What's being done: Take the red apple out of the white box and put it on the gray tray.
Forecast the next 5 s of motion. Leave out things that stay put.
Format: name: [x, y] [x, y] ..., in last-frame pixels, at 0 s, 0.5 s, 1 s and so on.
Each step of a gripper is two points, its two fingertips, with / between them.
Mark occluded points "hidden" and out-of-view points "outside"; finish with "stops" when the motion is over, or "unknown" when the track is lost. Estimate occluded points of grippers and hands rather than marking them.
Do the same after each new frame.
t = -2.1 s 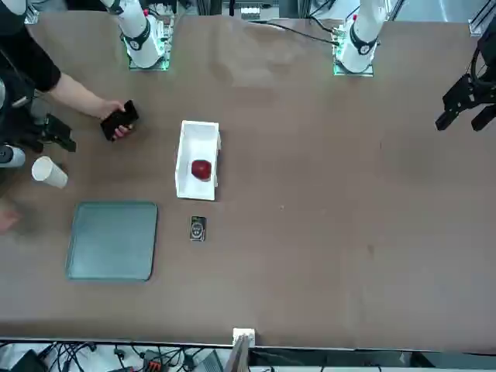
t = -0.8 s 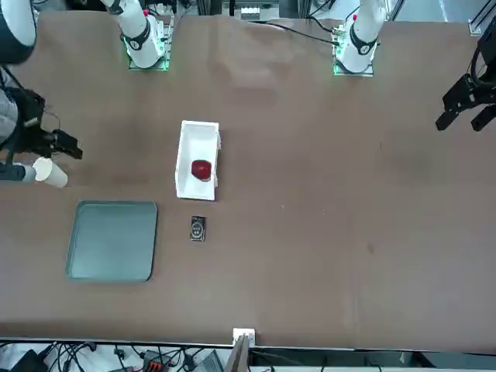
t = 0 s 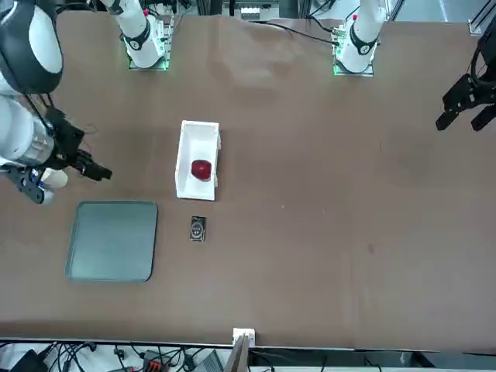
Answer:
left gripper: [110, 176]/[100, 177] [138, 186]/[125, 192] [158, 191]/[145, 196] [177, 196]/[169, 202] [194, 197]/[188, 203] [193, 188]/[186, 196] [195, 175]/[188, 188] [196, 170]/[189, 186] [196, 169]/[189, 186] stops

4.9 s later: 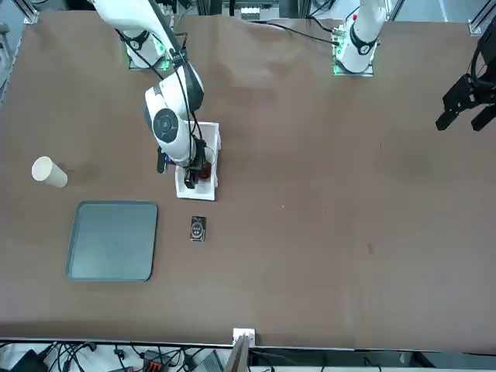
red apple: [201, 170] [201, 170] [201, 170] [201, 170] [201, 170] [201, 170] [201, 171] [200, 172] [188, 172] [167, 171] [146, 170]
left gripper: [198, 167]/[191, 188] [198, 167]/[191, 188] [198, 167]/[191, 189] [198, 167]/[191, 189] [198, 167]/[191, 190] [198, 167]/[192, 189] [198, 167]/[192, 187] [196, 168]/[191, 188] [185, 168]/[180, 188] [164, 166]/[162, 187] [143, 165]/[143, 187]

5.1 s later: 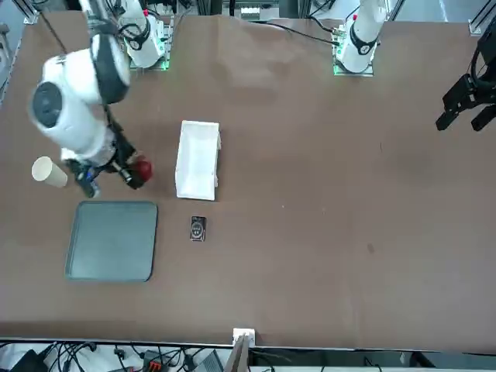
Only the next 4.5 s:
red apple: [140, 170] [111, 184] [104, 204] [104, 219] [105, 232] [106, 238] [106, 222] [101, 212] [98, 213] [95, 214]
left gripper: [138, 164]/[138, 187] [105, 181]/[110, 198] [102, 201]/[109, 214] [102, 215]/[109, 227] [105, 223]/[111, 234] [106, 228]/[111, 240] [104, 228]/[110, 240] [100, 217]/[105, 228] [90, 184]/[96, 195] [83, 159]/[89, 170]

